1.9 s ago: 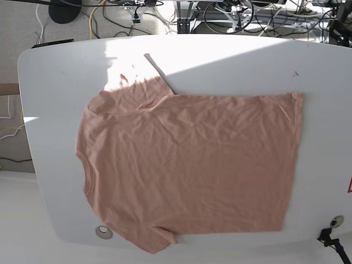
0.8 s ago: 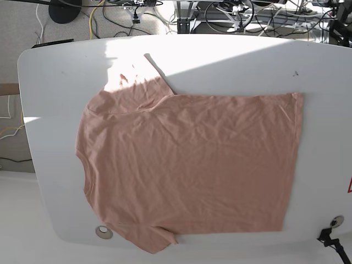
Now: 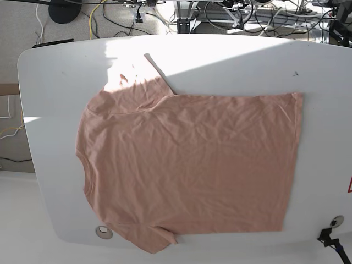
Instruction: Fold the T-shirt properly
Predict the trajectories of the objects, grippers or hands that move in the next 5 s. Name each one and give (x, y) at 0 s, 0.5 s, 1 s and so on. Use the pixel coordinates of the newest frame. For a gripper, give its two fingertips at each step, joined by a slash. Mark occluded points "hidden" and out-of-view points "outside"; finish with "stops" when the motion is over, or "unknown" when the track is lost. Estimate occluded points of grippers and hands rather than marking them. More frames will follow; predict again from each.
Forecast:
robot's left gripper: (237, 12)/(234, 11) (239, 12)/(232, 12) (246, 4)/(239, 3) outside outside (282, 32)/(268, 29) (289, 71)/(269, 66) (308, 100)/(289, 100) (310, 109)/(293, 110) stops
robot's right gripper: (144, 4)/(143, 4) (143, 6)/(143, 6) outside outside outside (126, 22)/(125, 22) (132, 62)/(116, 62) (134, 71)/(120, 66) (131, 65)/(122, 56) (141, 71)/(134, 63) (140, 70)/(138, 68)

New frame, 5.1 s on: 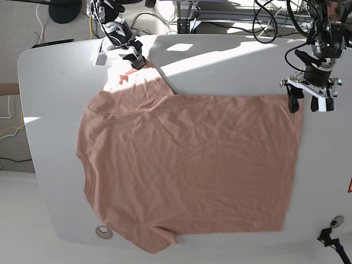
pink T-shirt: (181, 158) (181, 158) (181, 158) (181, 158) (181, 158) (183, 151) (185, 136) (184, 144) (186, 152) (187, 157) (188, 159)
robot's left gripper: (313, 113)/(295, 115) (316, 109)/(301, 113) (313, 100)/(298, 103) (305, 104)/(290, 107) (297, 105)/(297, 105) (294, 96)/(294, 96) (299, 70)/(298, 70) (304, 108)/(304, 108) (304, 137)/(304, 137) (299, 149)/(299, 149) (297, 154)/(296, 154)
robot's right gripper: (139, 68)/(139, 68) (140, 69)/(140, 69) (140, 71)/(140, 70) (140, 71)/(139, 71) (140, 71)/(140, 71) (139, 63)/(139, 62) (134, 38)/(134, 37) (130, 74)/(130, 74) (124, 119)/(124, 119) (120, 145)/(120, 145) (115, 152)/(114, 151)

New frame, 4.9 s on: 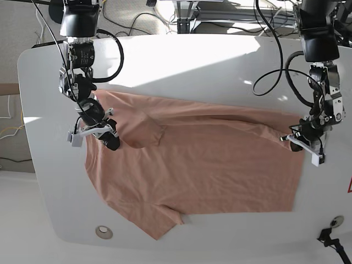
pink T-shirt: (188, 159) (188, 160) (188, 160) (188, 160) (188, 160) (188, 160) (188, 160) (188, 160) (189, 159) (190, 142) (191, 120)
robot's left gripper: (296, 152)/(296, 152) (314, 162)/(300, 164) (322, 168)/(304, 167) (321, 145)/(304, 143) (320, 141)/(303, 140) (329, 137)/(312, 136) (334, 133)/(314, 134) (317, 131)/(297, 130) (307, 130)/(294, 129) (301, 109)/(297, 108) (310, 71)/(306, 70)
robot's right gripper: (114, 150)/(114, 150) (116, 155)/(110, 149) (99, 140)/(84, 137) (86, 112)/(68, 111) (94, 104)/(78, 102) (94, 103)/(92, 103) (94, 103)/(93, 103) (94, 103)/(93, 103) (94, 103)/(93, 103) (94, 90)/(93, 90) (82, 62)/(81, 62)

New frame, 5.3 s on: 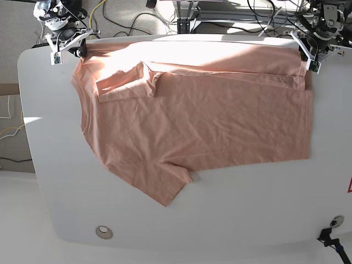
robot's left gripper: (309, 65)/(305, 64) (327, 85)/(305, 79) (328, 144)/(306, 140) (322, 170)/(301, 169) (318, 161)/(298, 161) (341, 153)/(322, 159) (336, 155)/(318, 159) (321, 154)/(302, 157) (312, 161)/(293, 162) (321, 164)/(303, 166) (304, 159)/(285, 161)
robot's right gripper: (83, 59)/(82, 59) (86, 73)/(73, 74) (78, 129)/(66, 128) (100, 170)/(89, 169) (104, 181)/(94, 178) (122, 177)/(112, 174) (117, 172)/(117, 172) (117, 171)/(117, 171) stops

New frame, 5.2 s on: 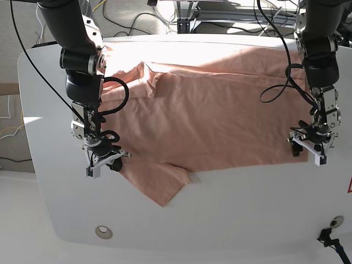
pink T-shirt: (190, 110) (190, 110) (190, 110) (190, 110) (190, 110) (190, 110) (189, 108) (191, 102) (192, 95) (193, 89) (193, 85)
robot's left gripper: (315, 156)/(297, 159) (316, 162)/(297, 164) (315, 156)/(297, 159) (312, 157)/(294, 160) (308, 158)/(299, 160) (303, 159)/(302, 159) (301, 167)/(300, 167) (309, 159)/(308, 159) (314, 150)/(313, 150) (316, 135)/(316, 134) (324, 125)/(307, 118)
robot's right gripper: (117, 168)/(116, 168) (117, 168)/(116, 167) (116, 167)/(116, 166) (116, 167)/(116, 167) (116, 166)/(116, 166) (116, 166)/(116, 166) (112, 162)/(111, 162) (103, 156)/(102, 156) (102, 139)/(101, 139) (102, 124)/(102, 124) (109, 109)/(101, 110)

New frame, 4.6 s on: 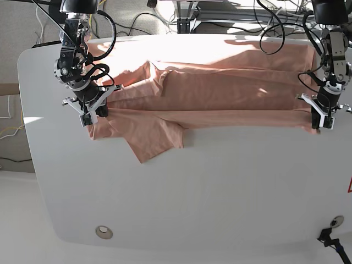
pink T-shirt: (193, 87) (193, 85) (193, 85) (193, 85) (193, 84) (194, 82) (194, 80) (196, 75) (197, 75) (197, 75) (202, 83)
robot's left gripper: (317, 131)/(317, 131) (329, 128)/(304, 118) (331, 133)/(304, 124) (328, 131)/(301, 122) (328, 129)/(301, 121) (329, 126)/(302, 119) (329, 127)/(303, 119) (329, 126)/(303, 119) (325, 137)/(297, 127) (292, 110)/(283, 106) (290, 103)/(289, 103)
robot's right gripper: (104, 119)/(103, 119) (106, 111)/(96, 112) (113, 154)/(102, 155) (138, 154)/(128, 153) (158, 148)/(156, 148) (154, 128)/(153, 128) (147, 89)/(147, 89) (157, 57)/(145, 71) (159, 81)/(147, 96) (144, 92)/(143, 92) (149, 89)/(148, 90)

